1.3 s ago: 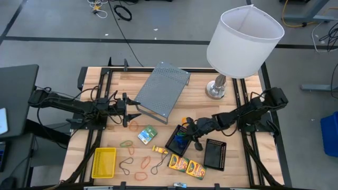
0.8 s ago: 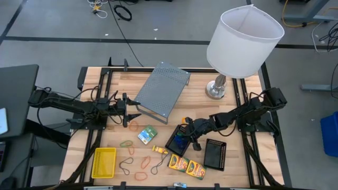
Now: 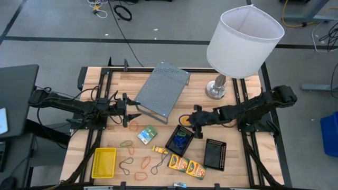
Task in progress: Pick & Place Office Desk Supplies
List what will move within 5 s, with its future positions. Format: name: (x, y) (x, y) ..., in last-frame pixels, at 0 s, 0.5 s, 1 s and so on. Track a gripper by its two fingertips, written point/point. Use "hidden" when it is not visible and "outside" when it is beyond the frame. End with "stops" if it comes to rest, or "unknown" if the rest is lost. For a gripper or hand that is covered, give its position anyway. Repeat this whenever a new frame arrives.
yellow coil hair tie: (185, 121) (185, 121) (185, 121) (185, 121) hidden hidden hidden (182, 135) (181, 137) (180, 138) (180, 140)
robot's right gripper: (187, 126)/(187, 120) (189, 119)/(189, 114) (188, 120)/(189, 115) (186, 121)/(186, 116) (185, 120)/(185, 120) (186, 117)/(186, 116) (182, 121)/(182, 121) (180, 133)/(180, 133) (182, 137)/(182, 136) (181, 137)/(180, 135) (180, 138)/(178, 131)

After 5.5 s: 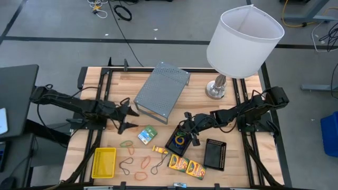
robot's left gripper: (140, 117)/(138, 126) (136, 123)/(134, 132) (133, 123)/(132, 133) (135, 130)/(135, 132) (133, 136)/(133, 136) (131, 134)/(131, 135) (132, 130)/(132, 136) (132, 128)/(131, 135) (131, 132)/(131, 132) (129, 134)/(129, 134) (114, 147)/(114, 147)

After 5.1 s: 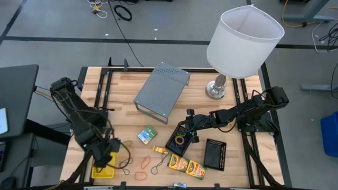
robot's left gripper: (111, 152)/(111, 152) (108, 163)/(108, 163) (106, 162)/(106, 162) (120, 153)/(120, 153) (119, 152)/(119, 155) (117, 153)/(116, 161) (124, 141)/(124, 148) (132, 134)/(132, 141) (132, 135)/(131, 143) (132, 135)/(130, 142) (133, 138)/(131, 145)

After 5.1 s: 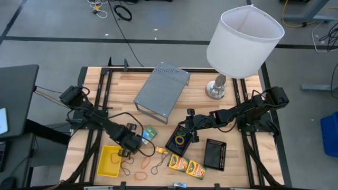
green rubber band: hidden hidden hidden (123, 141) (115, 153) (111, 158) hidden hidden hidden (112, 159) (112, 159)
robot's left gripper: (132, 140)/(131, 144) (133, 136)/(133, 136) (133, 128)/(133, 128) (128, 132)/(128, 132) (118, 149)/(118, 149) (113, 156)/(113, 156) (114, 155)/(113, 157) (111, 149)/(111, 156) (111, 148)/(111, 156) (112, 149)/(110, 161) (129, 139)/(127, 150)

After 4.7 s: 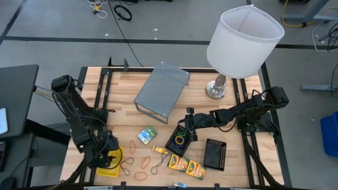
orange rubber band: (132, 147) (132, 147) hidden hidden hidden (139, 153) (136, 166) (123, 164) (115, 161) (114, 159) (113, 157)
robot's left gripper: (117, 145)/(117, 158) (131, 136)/(129, 147) (137, 139)/(134, 148) (136, 141)/(134, 147) (136, 143)/(136, 143) (140, 148)/(140, 148) (140, 165)/(140, 165) (126, 160)/(126, 160) (114, 158)/(114, 158) (113, 152)/(112, 155) (114, 150)/(113, 154)

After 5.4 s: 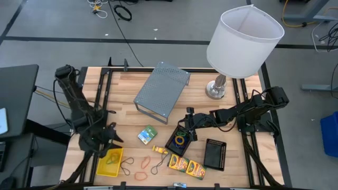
robot's left gripper: (124, 142)/(123, 148) (136, 145)/(134, 153) (145, 152)/(143, 161) (146, 152)/(146, 160) (147, 152)/(148, 159) (147, 155)/(147, 155) (146, 157)/(146, 157) (146, 156)/(146, 160) (147, 154)/(147, 158) (147, 156)/(147, 156) (145, 156)/(145, 156)
robot's right gripper: (179, 129)/(178, 122) (179, 128)/(179, 121) (179, 123)/(179, 116) stops

